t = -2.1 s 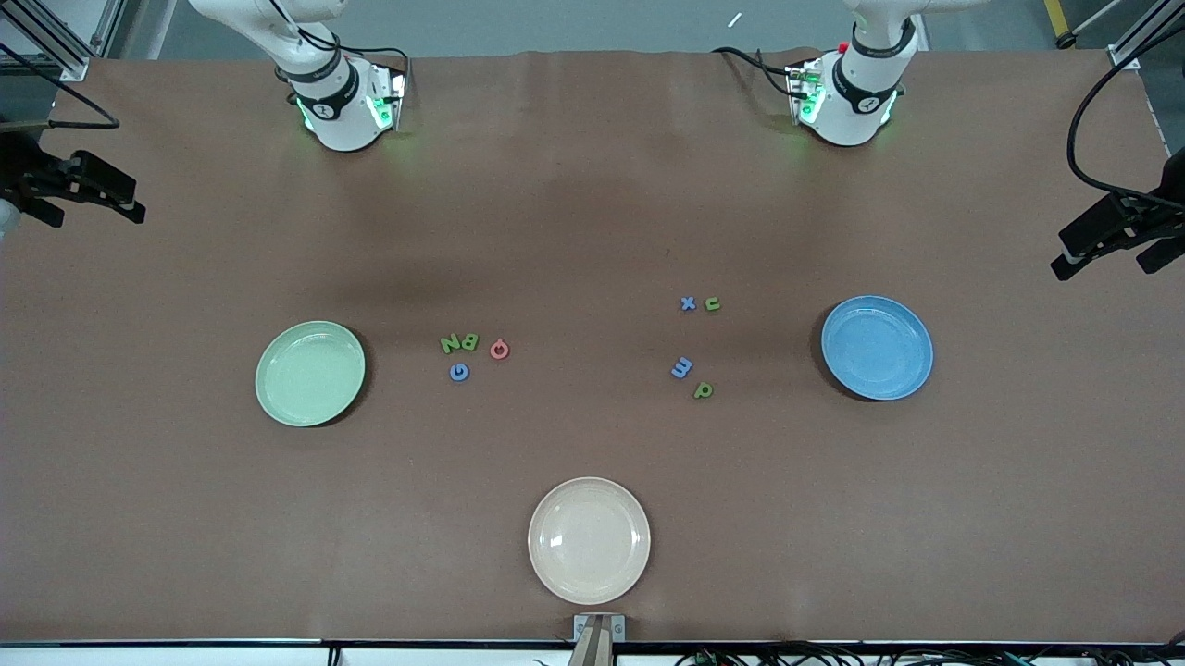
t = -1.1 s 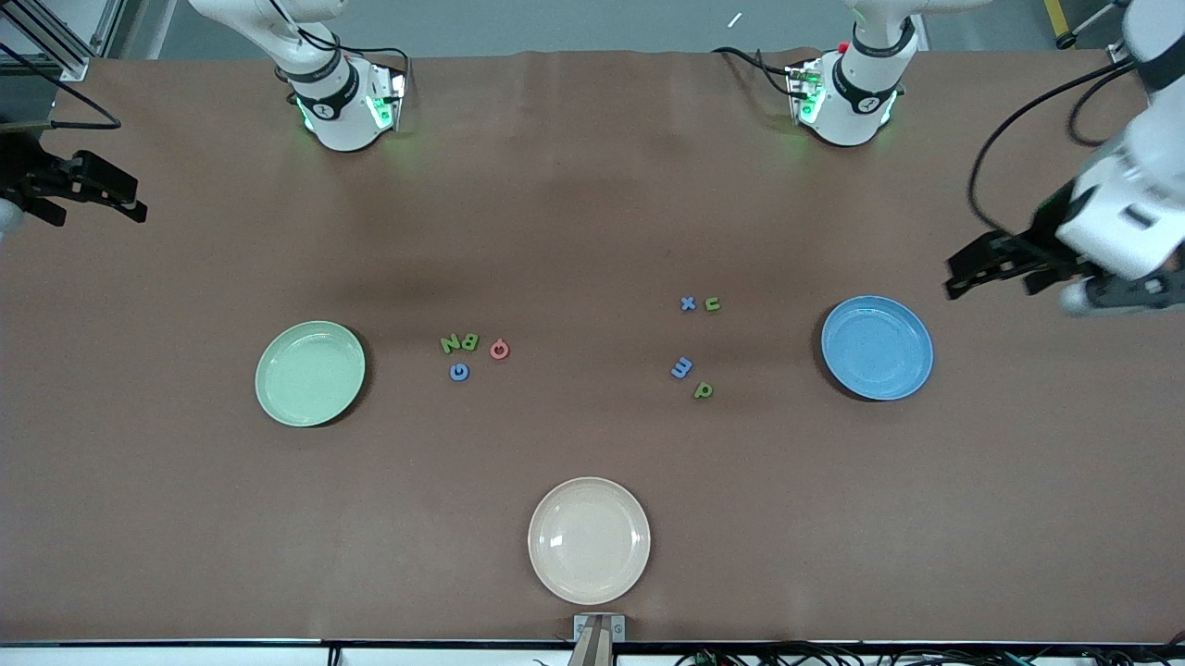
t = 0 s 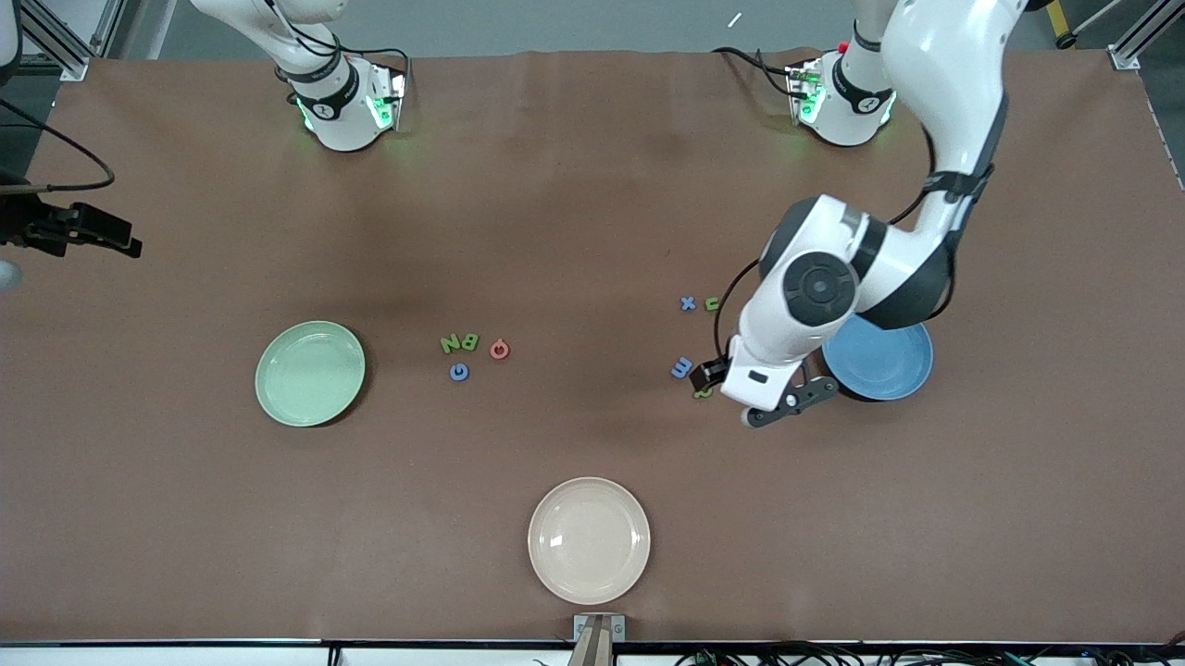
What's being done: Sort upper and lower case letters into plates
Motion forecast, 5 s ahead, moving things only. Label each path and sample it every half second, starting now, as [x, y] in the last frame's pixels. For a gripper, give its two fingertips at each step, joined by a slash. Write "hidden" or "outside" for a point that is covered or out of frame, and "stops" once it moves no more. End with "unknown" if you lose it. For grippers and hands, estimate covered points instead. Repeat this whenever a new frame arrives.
robot's left gripper: [706, 384]/[757, 363] [680, 406]/[723, 381] [683, 403]/[719, 380] [688, 393]/[716, 376] [687, 398]/[710, 383] [688, 402]/[710, 388] [690, 402]/[710, 389] [691, 401]/[707, 391] [737, 392]/[756, 384] [815, 350]/[835, 347] [850, 337]/[869, 336]
robot's right gripper: [70, 251]/[138, 251] [116, 279]/[171, 293] [222, 328]/[264, 356] [352, 353]/[387, 387] [407, 368]/[440, 399] [438, 360]/[470, 390] [442, 361]/[471, 389] [445, 363]/[470, 388] [450, 363]/[473, 386] [455, 366]/[474, 385] [447, 374]/[458, 387]

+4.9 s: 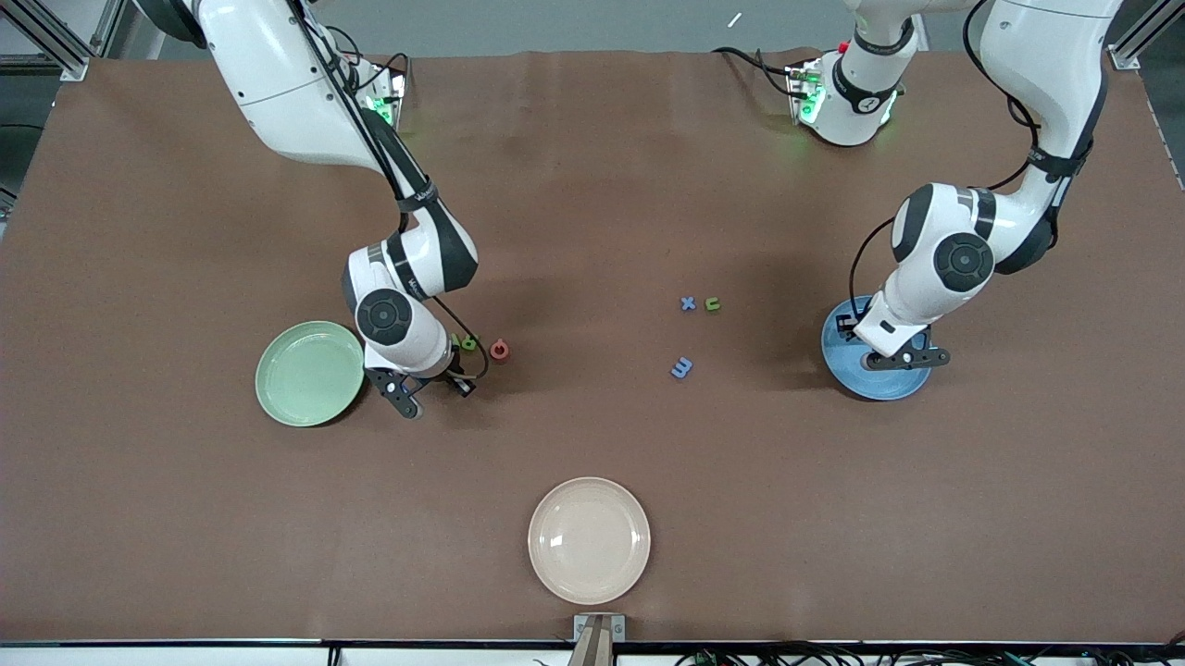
green letter N: [450, 344] [450, 344] [450, 344] [450, 344] [450, 344] [450, 344] [450, 344] [450, 344] [450, 344] [450, 344] [419, 344]
robot's left gripper: [848, 338]/[868, 337] [860, 330]/[880, 329] [858, 324]/[878, 323] [856, 323]/[879, 323] [838, 330]/[888, 333] [767, 349]/[816, 340] [702, 364]/[750, 357] [673, 360]/[722, 365] [670, 357]/[714, 379] [667, 353]/[705, 374] [668, 354]/[696, 370]
robot's right gripper: [453, 371]/[465, 383] [381, 374]/[394, 387] [320, 361]/[333, 372] [333, 356]/[347, 366] [322, 345]/[350, 366] [335, 321]/[368, 355] [406, 326]/[431, 364] [434, 329]/[456, 365] [441, 335]/[456, 360] [445, 340]/[453, 354] [416, 337]/[426, 350]

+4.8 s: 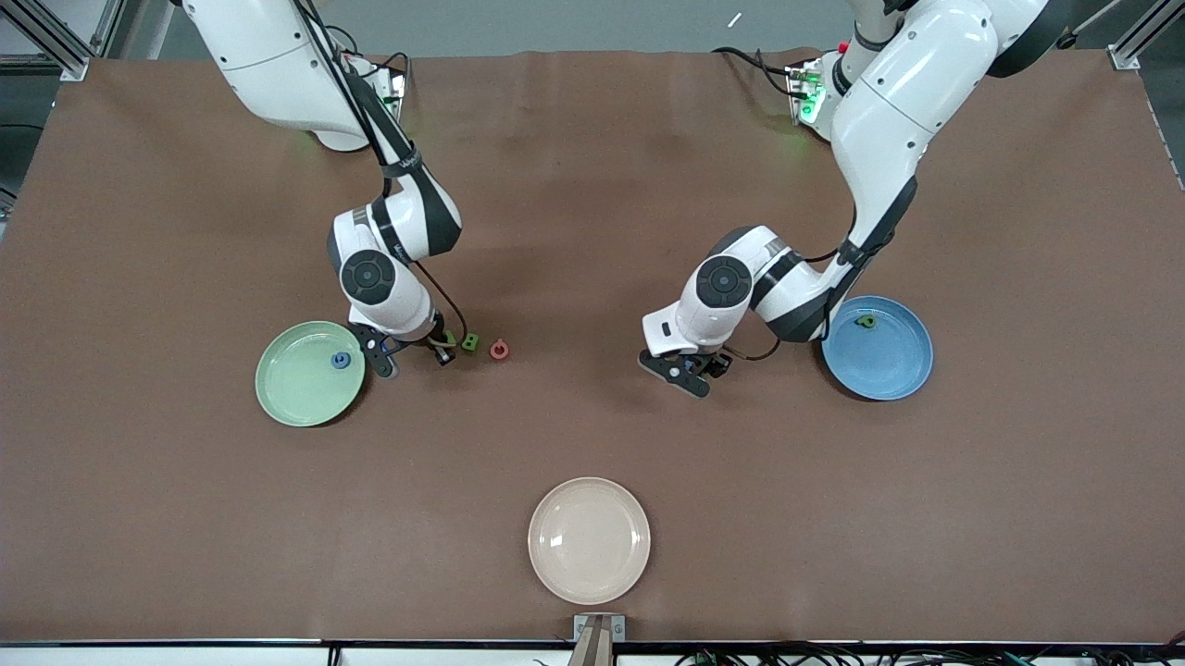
green letter N: [450, 344] [367, 344] [317, 346] stops
robot's left gripper: [667, 353]/[698, 371] [669, 356]/[695, 370] [673, 360]/[691, 370] [677, 364]/[689, 370] [712, 369]/[725, 376] [796, 347]/[810, 353] [857, 331]/[871, 336] [887, 330]/[901, 334] [890, 340]/[904, 344] [884, 340]/[897, 344] [878, 342]/[908, 351]
robot's right gripper: [438, 337]/[447, 351] [354, 343]/[366, 356] [302, 344]/[314, 356] [307, 351]/[318, 362] [307, 349]/[319, 360] [295, 341]/[319, 365] [329, 329]/[357, 369] [433, 327]/[451, 369] [452, 337]/[467, 377] [468, 326]/[483, 363] [469, 328]/[483, 359]

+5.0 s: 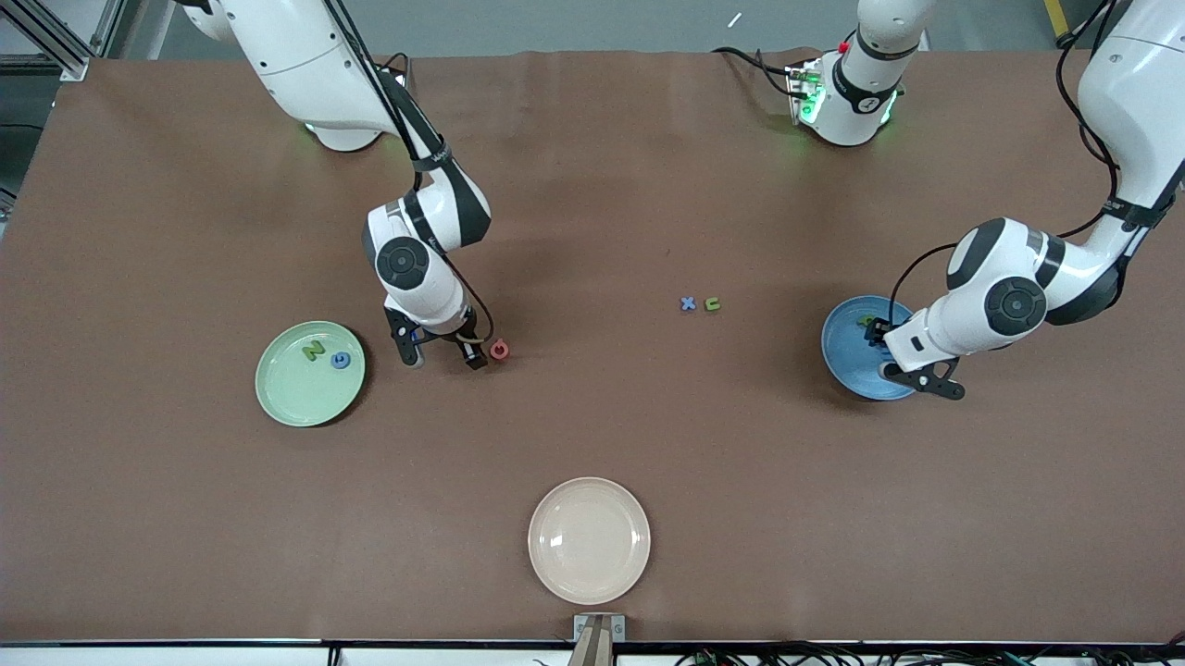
robot's left gripper: [875, 343]/[908, 353] [817, 345]/[868, 355] [734, 324]/[785, 329] [712, 319]/[760, 313] [698, 309]/[744, 305] [704, 306]/[743, 303] [700, 302]/[735, 299] [701, 303]/[734, 300] [700, 308]/[728, 306] [702, 308]/[725, 306] [704, 310]/[717, 308]
robot's right gripper: [469, 328]/[482, 359] [464, 326]/[477, 355] [466, 332]/[475, 351] [463, 336]/[469, 351] [381, 344]/[390, 359] [322, 355]/[332, 368] [321, 379]/[331, 393] [326, 384]/[335, 397] [317, 358]/[343, 390] [304, 321]/[339, 358] [395, 340]/[420, 383]

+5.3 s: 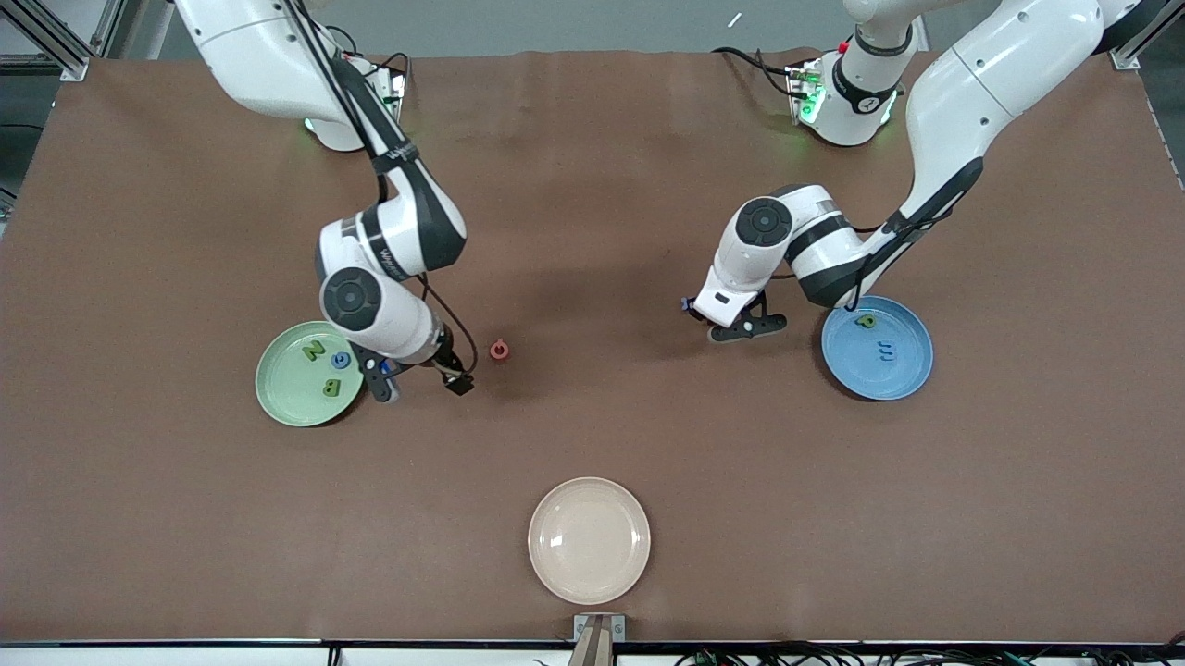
robot's left gripper: [710, 321]/[723, 318] [758, 347]/[772, 345] [829, 349]/[843, 349] [854, 348]/[868, 349] [862, 351]/[876, 352] [861, 351]/[876, 352] [840, 349]/[889, 354] [771, 326]/[822, 327] [690, 297]/[738, 293] [672, 299]/[717, 292] [673, 302]/[708, 296]
robot's right gripper: [446, 337]/[469, 379] [471, 344]/[496, 382] [487, 338]/[511, 370] [493, 336]/[514, 364] [498, 343]/[510, 359] [485, 345]/[495, 359] [388, 342]/[399, 356] [296, 359]/[307, 370] [295, 367]/[306, 377] [299, 369]/[311, 380] [291, 359]/[319, 382]

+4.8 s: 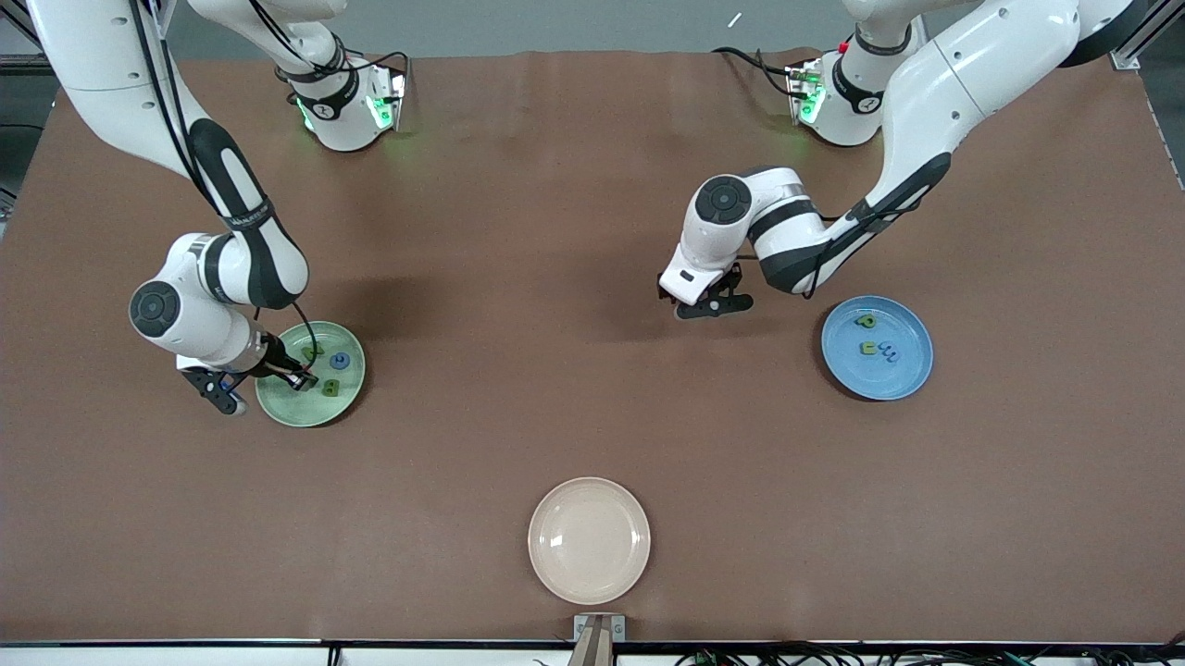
robot's left gripper: [673, 299]/[713, 293] [670, 306]/[705, 300] [671, 309]/[696, 304] [675, 309]/[688, 307] [693, 328]/[706, 325] [758, 350]/[772, 349] [860, 350]/[875, 351] [891, 333]/[904, 336] stops
robot's right gripper: [297, 368]/[313, 382] [273, 347]/[310, 375] [246, 312]/[298, 328] [164, 290]/[228, 295] [98, 290]/[166, 295] [92, 292]/[161, 297] [99, 294]/[167, 298] [96, 299]/[164, 303] [68, 261]/[139, 265] [53, 233]/[125, 237] [27, 201]/[102, 205]

